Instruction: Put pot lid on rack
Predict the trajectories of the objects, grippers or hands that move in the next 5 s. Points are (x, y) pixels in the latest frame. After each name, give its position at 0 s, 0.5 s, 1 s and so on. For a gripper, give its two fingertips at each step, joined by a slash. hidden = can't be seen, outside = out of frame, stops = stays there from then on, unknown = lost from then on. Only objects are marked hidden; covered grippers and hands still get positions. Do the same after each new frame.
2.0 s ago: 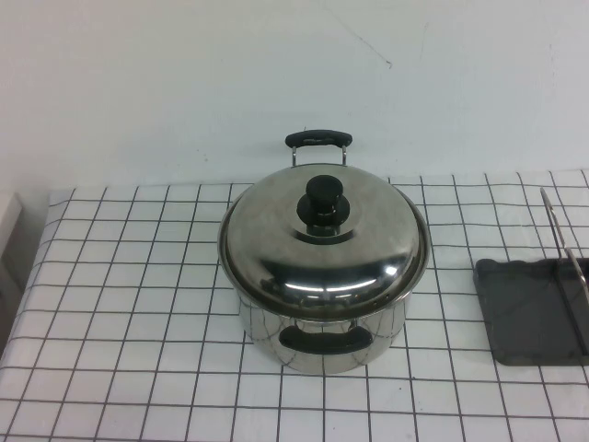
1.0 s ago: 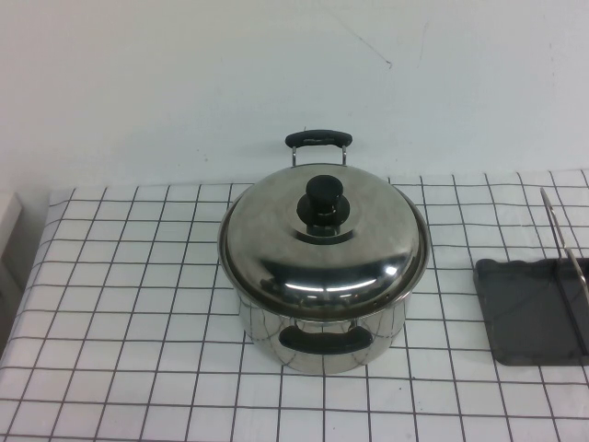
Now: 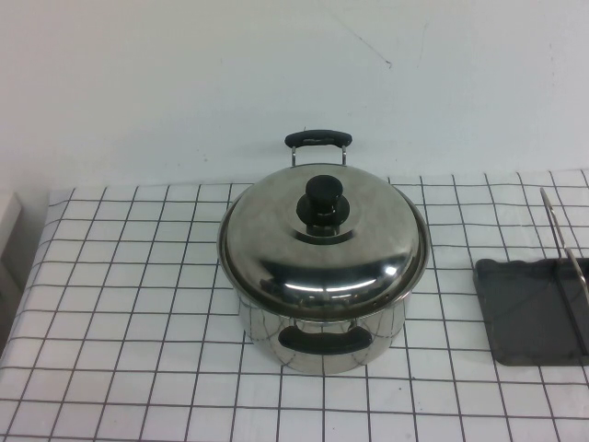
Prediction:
steel pot lid with black knob: (324, 238) (324, 238) (324, 238) (324, 238) (324, 238) (324, 238) (328, 212) (335, 169) (380, 221) (393, 244) (398, 259)
robot's left gripper: outside outside (192, 243)/(192, 243) (282, 179)/(330, 204) (302, 170)/(359, 191) (311, 174)/(358, 187) (342, 164)/(369, 176) (334, 63)/(368, 74) (380, 124)/(410, 131) (401, 151)/(429, 160) (400, 166)/(427, 173)

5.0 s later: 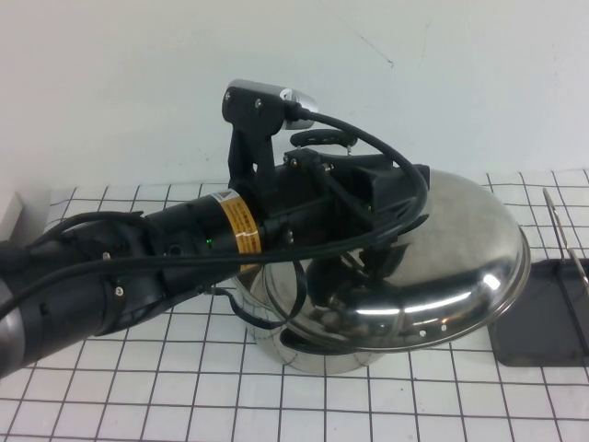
steel pot lid with black knob: (398, 259) (399, 249) (407, 228) (440, 203) (471, 213) (513, 217) (533, 207) (560, 174) (578, 158) (585, 164) (582, 186)
robot's left gripper: (400, 166)/(427, 173) (394, 157)/(421, 160) (384, 140)/(408, 134) (404, 109)/(424, 99) (431, 126)/(447, 117) (459, 163)/(475, 156) (458, 161)/(475, 154) (396, 160)/(421, 145) (309, 129)/(309, 129) (274, 172)/(274, 172) (280, 213)/(280, 213)
robot's right gripper: outside outside outside (587, 169)/outside (558, 151)/(564, 172) (546, 160)/(548, 165) (544, 161)/(547, 165) (564, 115)/(565, 116) outside outside (571, 156)/(573, 156)

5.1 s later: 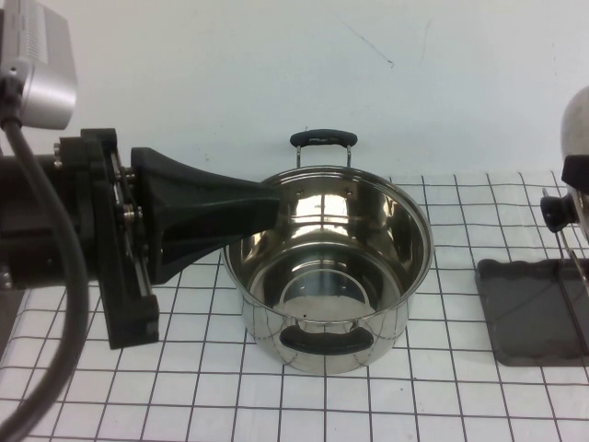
steel pot lid with black knob: (582, 192) (577, 210) (576, 214) (576, 228) (580, 239) stops
robot's left gripper: (280, 213)/(280, 213) (280, 213)/(280, 213) (281, 214)/(281, 214) (289, 241)/(289, 241) (290, 245)/(290, 245) (290, 244)/(290, 244) (172, 165)/(172, 165) (37, 284)/(37, 284) (56, 369)/(56, 369) (70, 436)/(70, 436) (70, 438)/(70, 438)
robot's right gripper: (568, 160)/(570, 160) (556, 178)/(558, 178) (555, 165)/(560, 165) (564, 153)/outside (587, 131)/outside (560, 142)/(583, 142) outside outside outside outside outside

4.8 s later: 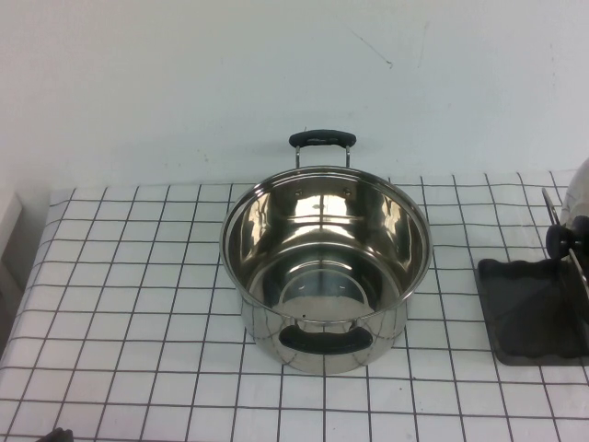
robot's left gripper: (70, 438)/(70, 438) (70, 438)/(70, 438) (71, 438)/(71, 438) (71, 439)/(71, 439) (71, 439)/(71, 439) (68, 435)/(68, 435) (31, 415)/(31, 415) outside outside stops

